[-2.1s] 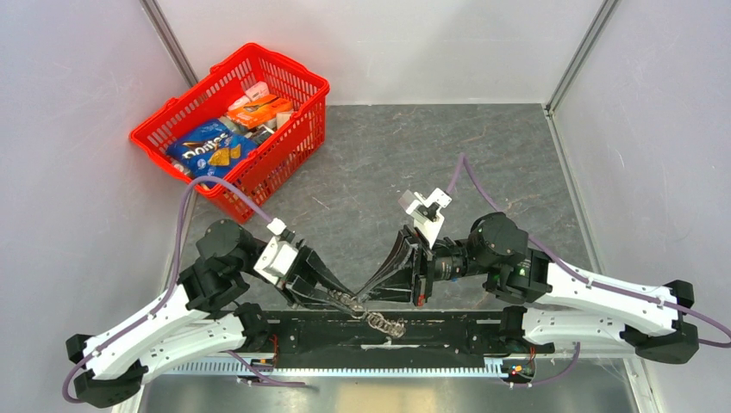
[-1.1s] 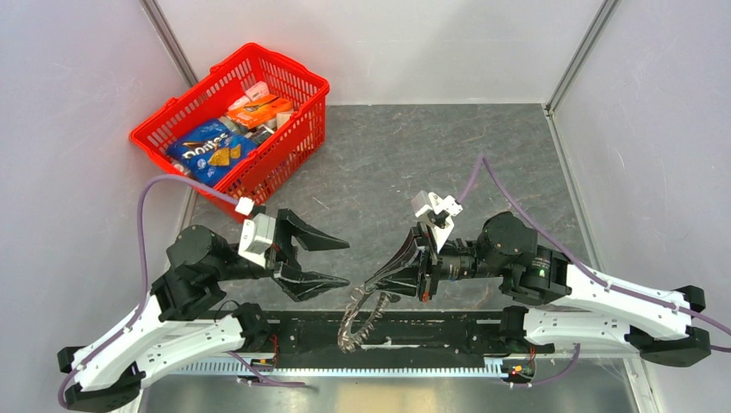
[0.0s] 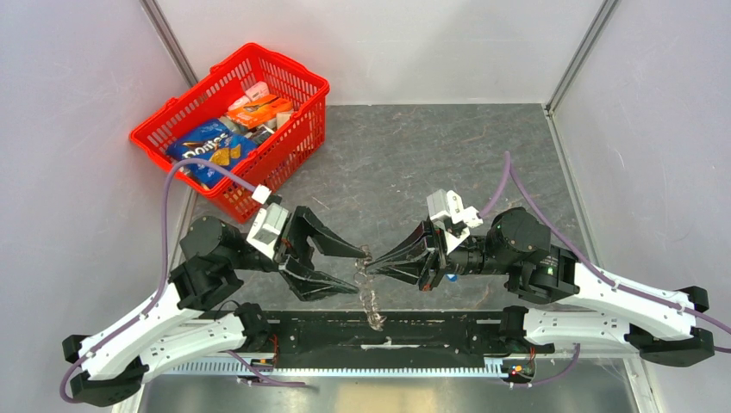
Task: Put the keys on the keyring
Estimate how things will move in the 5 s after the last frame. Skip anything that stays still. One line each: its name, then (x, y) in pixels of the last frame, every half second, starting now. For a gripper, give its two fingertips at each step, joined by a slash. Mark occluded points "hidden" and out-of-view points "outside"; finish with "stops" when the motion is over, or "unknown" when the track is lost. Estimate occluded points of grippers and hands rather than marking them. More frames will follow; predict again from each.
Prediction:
metal disc with keyrings: (369, 289) (377, 293) (383, 295) (383, 299) (380, 305) (377, 312) (377, 312) (375, 314) (374, 316) (370, 310) (394, 294)
robot's left gripper: (366, 255)/(359, 286) (368, 264)/(366, 276) (368, 268)/(368, 268) (373, 274)/(373, 274) (374, 288)/(374, 288) (372, 291)/(372, 291) (371, 292)/(371, 292) (371, 293)/(371, 293) (370, 295)/(370, 295) (363, 289)/(359, 300) (364, 267)/(361, 280)
robot's right gripper: (365, 266)/(365, 266) (365, 262)/(365, 262) (368, 262)/(368, 262) (383, 265)/(383, 251) (373, 279)/(375, 266) (378, 290)/(379, 278) (374, 290)/(374, 284) (372, 292)/(372, 289) (372, 293)/(372, 293) (370, 289)/(370, 289) (392, 267)/(392, 267)

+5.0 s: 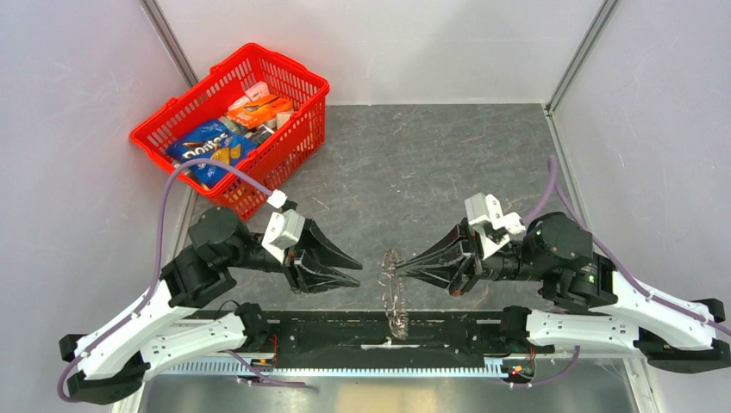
metal disc with keyrings: (394, 294) (397, 278) (401, 262) (403, 248) (396, 251) (392, 245) (389, 245) (385, 244) (388, 252) (386, 245) (383, 238)
robot's left gripper: (363, 268)/(361, 281) (368, 259)/(366, 272) (360, 253)/(358, 267) (367, 249)/(366, 262) (379, 239)/(375, 254) (376, 232)/(372, 247) (378, 227)/(374, 243) (380, 232)/(373, 249) (362, 243)/(355, 261) (371, 237)/(366, 254) (380, 232)/(378, 247)
robot's right gripper: (392, 268)/(392, 268) (393, 243)/(393, 243) (416, 225)/(416, 225) (412, 222)/(412, 222) (403, 220)/(403, 220) (397, 222)/(397, 222) (395, 223)/(395, 223) (388, 222)/(388, 222) (390, 221)/(390, 221) (388, 214)/(388, 214) (383, 212)/(383, 212)

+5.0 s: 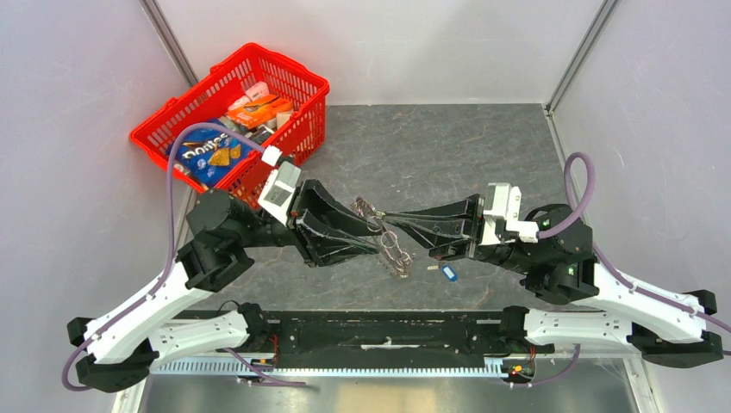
metal disc with keyrings: (383, 237) (384, 242) (384, 239) (385, 236) (382, 239) (377, 245) (373, 251) (372, 265) (363, 279) (369, 271) (375, 270)
robot's left gripper: (380, 232)/(378, 247) (379, 231)/(377, 246) (378, 227)/(378, 237) (377, 226)/(377, 226) (377, 227)/(377, 227) (355, 242)/(354, 252) (356, 234)/(355, 257) (360, 206)/(364, 227) (362, 210)/(364, 230) (347, 224)/(347, 244) (363, 226)/(361, 239)
robot's right gripper: (383, 213)/(383, 213) (382, 215)/(382, 215) (382, 215)/(382, 215) (384, 214)/(384, 214) (386, 210)/(386, 210) (383, 207)/(383, 207) (379, 211)/(379, 211) (377, 238)/(377, 238) (370, 243)/(370, 243) (378, 236)/(378, 236) (379, 236)/(379, 236)

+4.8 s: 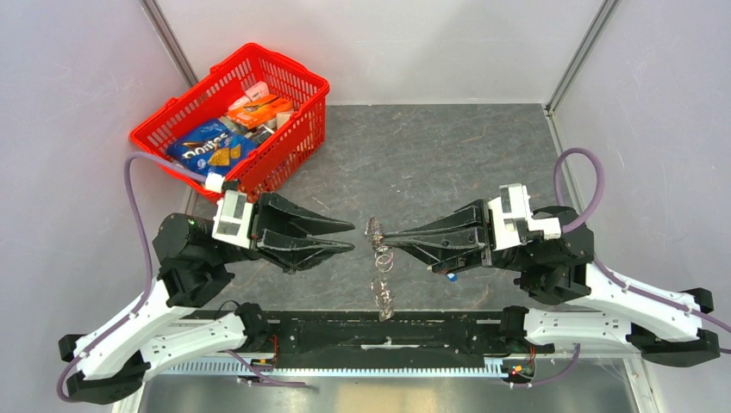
metal disc with keyrings: (380, 269) (370, 270) (374, 264) (374, 257) (374, 256) (374, 257) (373, 257) (381, 260) (396, 265) (400, 263) (388, 256)
robot's left gripper: (355, 227)/(354, 242) (367, 224)/(365, 236) (361, 228)/(359, 238) (367, 226)/(365, 235) (367, 226)/(365, 234) (367, 226)/(365, 232) (367, 229)/(367, 229) (369, 232)/(369, 232) (364, 243)/(364, 243) (373, 247)/(373, 247) (386, 240)/(383, 250)
robot's right gripper: (381, 235)/(381, 235) (380, 235)/(380, 235) (380, 227)/(380, 227) (380, 225)/(380, 225) (378, 223)/(378, 223) (376, 220)/(376, 220) (375, 221)/(375, 221) (380, 225)/(380, 225) (395, 235)/(395, 235) (404, 231)/(404, 231) (396, 231)/(396, 231)

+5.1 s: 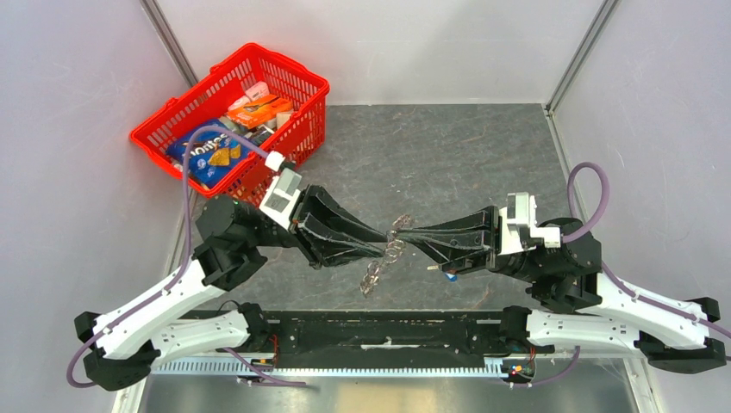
metal disc with keyrings: (386, 256) (385, 266) (384, 269) (388, 269) (389, 269) (384, 274) (390, 289) (383, 309) (359, 336) (353, 343) (353, 343)
robot's left gripper: (385, 240)/(382, 250) (374, 236)/(372, 247) (382, 234)/(380, 244) (381, 242)/(381, 242) (380, 247)/(380, 247) (378, 251)/(378, 251) (376, 266)/(376, 266) (370, 285)/(370, 285) (373, 289)/(373, 289) (368, 281)/(368, 281) (328, 230)/(336, 241)
robot's right gripper: (396, 231)/(396, 231) (395, 236)/(395, 236) (389, 236)/(389, 236) (389, 236)/(389, 236) (388, 234)/(388, 234) (403, 245)/(404, 233) (421, 256)/(420, 236) (388, 286)/(383, 269) (387, 292)/(382, 276) (389, 303)/(387, 286) (369, 306)/(372, 290)

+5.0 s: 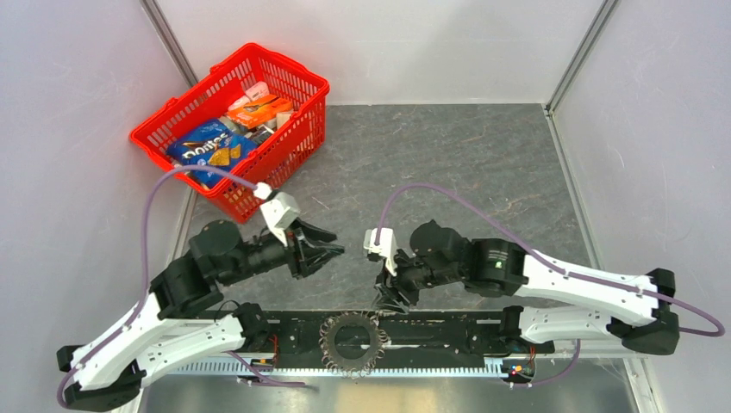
metal disc with keyrings: (353, 343) (353, 343) (353, 343) (353, 343) (352, 343) (351, 343) (351, 343) (351, 343) (350, 342) (339, 329) (347, 301)
robot's left gripper: (339, 237)/(345, 247) (302, 222)/(315, 229) (294, 220)/(308, 227) (296, 221)/(310, 228) (288, 223)/(301, 231) (286, 226)/(298, 235) (286, 228)/(298, 237) (285, 228)/(297, 237) (285, 228)/(297, 237) (287, 227)/(299, 236) (300, 228)/(311, 239)
robot's right gripper: (372, 305)/(375, 288) (348, 302)/(354, 291) (339, 313)/(344, 304) (336, 337)/(339, 327) (335, 355)/(338, 346) (330, 358)/(332, 346) (322, 356)/(324, 346) (323, 351)/(324, 345) (326, 348)/(326, 348) (330, 337)/(330, 337) (344, 294)/(344, 294)

